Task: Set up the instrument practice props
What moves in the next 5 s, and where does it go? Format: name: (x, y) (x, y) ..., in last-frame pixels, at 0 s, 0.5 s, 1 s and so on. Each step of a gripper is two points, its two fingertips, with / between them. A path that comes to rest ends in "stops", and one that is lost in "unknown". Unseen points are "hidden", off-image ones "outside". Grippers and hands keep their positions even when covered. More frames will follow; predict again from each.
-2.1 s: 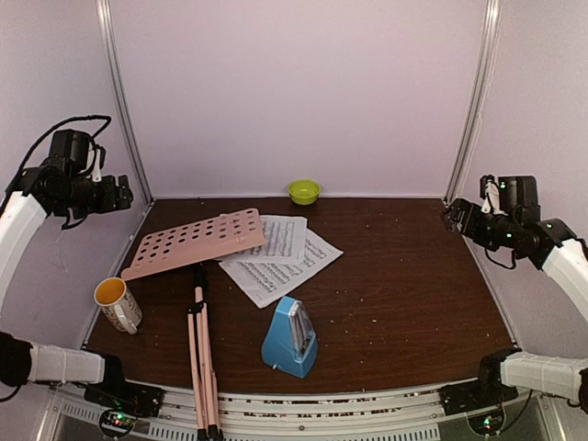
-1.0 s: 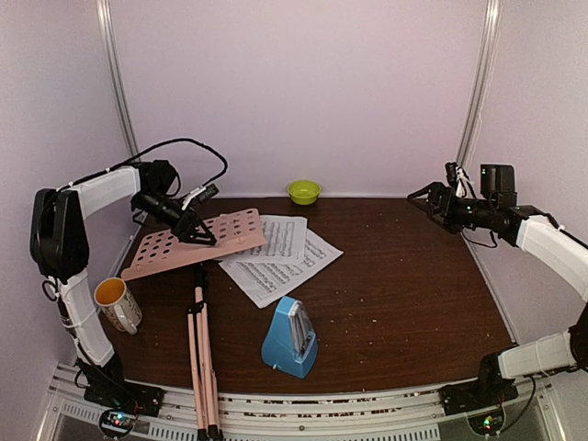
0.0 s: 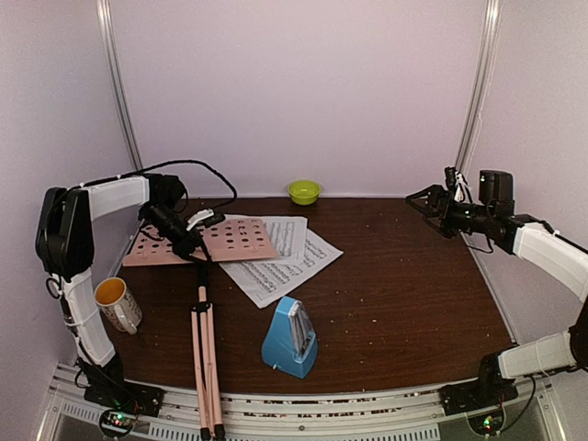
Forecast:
pink music stand: (201, 287) (196, 272) (193, 225) (212, 172) (247, 127) (272, 118) (293, 133) (314, 133) (332, 133) (363, 142) (388, 148)
robot's left gripper: (209, 260)/(211, 264) (195, 233)/(195, 233) (188, 191)/(188, 192) (206, 146)/(206, 146) (232, 113)/(232, 114) (245, 98)/(246, 99) (272, 94)/(272, 95) (288, 103)/(288, 104) (253, 31)/(268, 62) (222, 50)/(256, 82) (242, 133)/(279, 148)
robot's right gripper: (407, 200)/(422, 217) (407, 196)/(420, 214) (400, 195)/(413, 213) (371, 184)/(384, 199) (313, 137)/(318, 151) (287, 117)/(285, 131) (288, 120)/(283, 130) (295, 120)/(292, 124) (320, 121)/(318, 125) (371, 93)/(374, 98) (393, 118)/(401, 122)

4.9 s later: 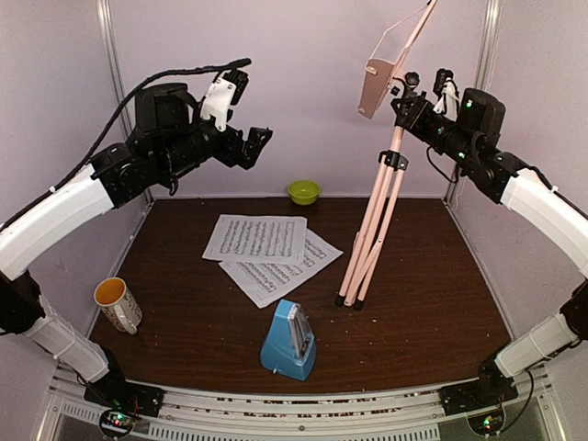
pink music stand: (390, 152) (382, 133) (379, 118) (378, 109) (389, 103) (405, 106) (407, 106) (408, 106) (394, 103) (377, 105) (361, 111)
robot's left gripper: (232, 115)/(270, 134) (278, 174)/(314, 195) (318, 204)/(346, 226) (331, 205)/(351, 223) (331, 196)/(350, 212) (332, 188)/(353, 203) (346, 184)/(358, 195) (349, 190)/(352, 194) (333, 186)/(336, 191) (329, 185)/(333, 190) (327, 198)/(331, 203)
robot's right gripper: (394, 102)/(400, 106) (390, 133)/(400, 136) (391, 118)/(402, 122) (389, 107)/(401, 112) (398, 108)/(410, 114) (407, 111)/(418, 118) (423, 107)/(434, 115) (423, 105)/(433, 113) (408, 94)/(419, 101) (389, 83)/(401, 87) (375, 87)/(386, 89)

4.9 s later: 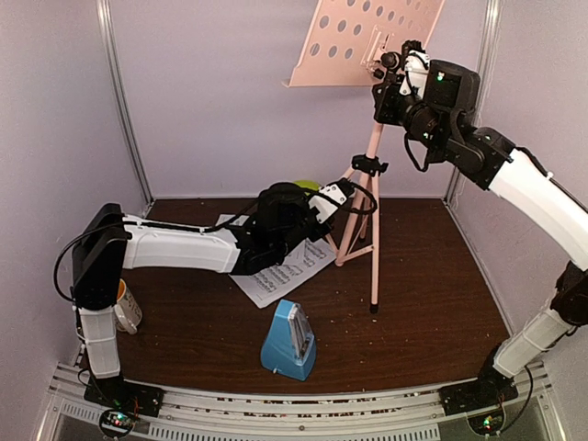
pink music stand: (362, 110) (357, 115) (352, 128) (358, 139) (368, 159) (377, 164) (379, 164) (379, 164) (382, 155) (386, 141) (380, 133)
robot's left gripper: (326, 197)/(331, 202) (324, 207)/(328, 213) (333, 212)/(345, 233) (301, 210)/(321, 238) (278, 216)/(301, 239) (272, 214)/(295, 237) (268, 212)/(291, 234) (265, 211)/(288, 233) (260, 213)/(283, 235) (254, 208)/(278, 229) (251, 213)/(274, 234)
robot's right gripper: (377, 87)/(388, 89) (370, 95)/(381, 96) (363, 109)/(373, 109) (365, 112)/(374, 111) (370, 127)/(377, 124) (391, 123)/(421, 119) (397, 149)/(429, 153) (382, 171)/(405, 175) (390, 171)/(399, 172) (381, 160)/(389, 159) (363, 158)/(368, 156)

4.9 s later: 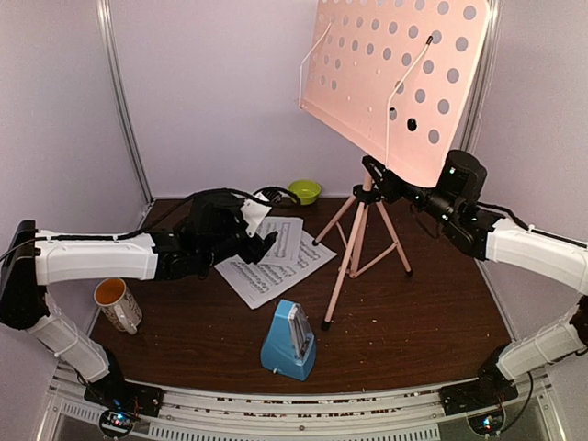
pink music stand: (381, 133) (375, 131) (368, 129) (365, 125) (370, 123) (377, 119) (373, 119) (367, 118) (348, 118) (341, 126) (339, 130)
sheet music page: (253, 239) (249, 239) (246, 240) (244, 240) (236, 241) (231, 242) (231, 242) (225, 241) stops
sheet music page: (274, 266) (267, 267) (261, 269) (258, 269) (248, 270) (242, 270) (242, 270) (225, 268) (215, 267) stops
robot's left gripper: (252, 213)/(275, 234) (248, 217)/(270, 237) (248, 250)/(267, 266) (228, 269)/(247, 282) (203, 272)/(223, 280) (213, 254)/(232, 262) (253, 251)/(271, 260) (227, 263)/(245, 273) (210, 266)/(230, 274) (229, 233)/(247, 244) (257, 232)/(269, 248)
robot's right gripper: (365, 158)/(370, 156) (353, 158)/(357, 155) (353, 160)/(356, 156) (354, 157)/(357, 153) (358, 153)/(361, 149) (370, 145)/(374, 142) (363, 144)/(366, 141) (360, 148)/(363, 145) (335, 150)/(337, 147) (335, 145)/(338, 138) (355, 155)/(364, 140)

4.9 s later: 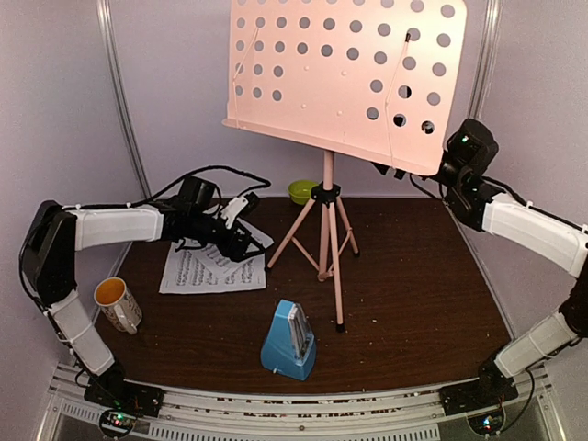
sheet music page: (220, 242) (220, 242) (220, 242) (220, 242) (220, 242) (220, 242) (220, 242) (220, 242) (220, 245) (222, 264) (224, 295)
sheet music page: (214, 267) (214, 267) (214, 267) (214, 267) (214, 267) (214, 267) (214, 267) (214, 267) (211, 272) (201, 292) (194, 319)
robot's left gripper: (250, 236)/(263, 251) (272, 230)/(282, 244) (292, 246)/(297, 256) (295, 258)/(299, 263) (294, 255)/(299, 259) (289, 248)/(293, 253) (232, 220)/(252, 233) (230, 222)/(250, 233) (233, 254)/(251, 261) (214, 290)/(231, 295) (201, 300)/(225, 314)
robot's right gripper: (353, 137)/(360, 123) (370, 194)/(382, 181) (360, 234)/(376, 221) (344, 256)/(364, 243) (349, 248)/(354, 245) (346, 241)/(350, 239) (339, 241)/(356, 232) (345, 233)/(369, 221) (347, 233)/(372, 222) (353, 240)/(378, 229) (364, 241)/(389, 230)

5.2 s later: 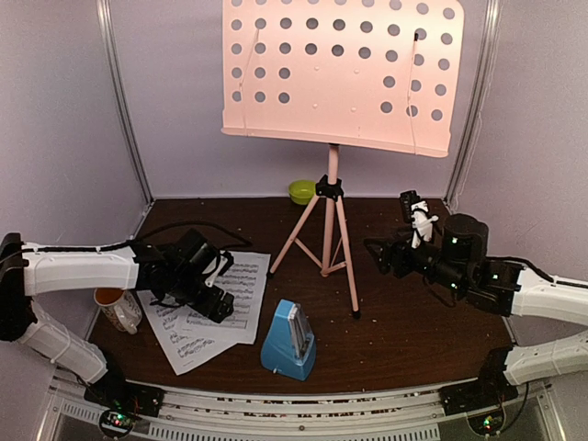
sheet music page: (224, 295) (224, 295) (224, 295) (227, 294) (227, 288) (220, 277) (214, 252) (187, 176) (168, 90) (226, 45) (258, 28)
sheet music page: (194, 319) (194, 319) (194, 319) (209, 318) (216, 317) (212, 314) stops
robot's left gripper: (204, 296)/(231, 311) (176, 301)/(203, 295) (175, 297)/(198, 286) (197, 289)/(213, 279) (217, 277)/(229, 266) (216, 265)/(219, 263) (208, 237)/(208, 237) (189, 188)/(189, 188) (145, 71)/(145, 71) (194, 17)/(194, 16) outside
robot's right gripper: (365, 242)/(391, 231) (346, 256)/(368, 245) (336, 268)/(358, 256) (337, 270)/(359, 258) (334, 270)/(356, 259) (333, 267)/(355, 256) (335, 255)/(358, 243) (349, 237)/(368, 225) (387, 210)/(400, 199) (438, 114)/(455, 121) (419, 64)/(439, 83)

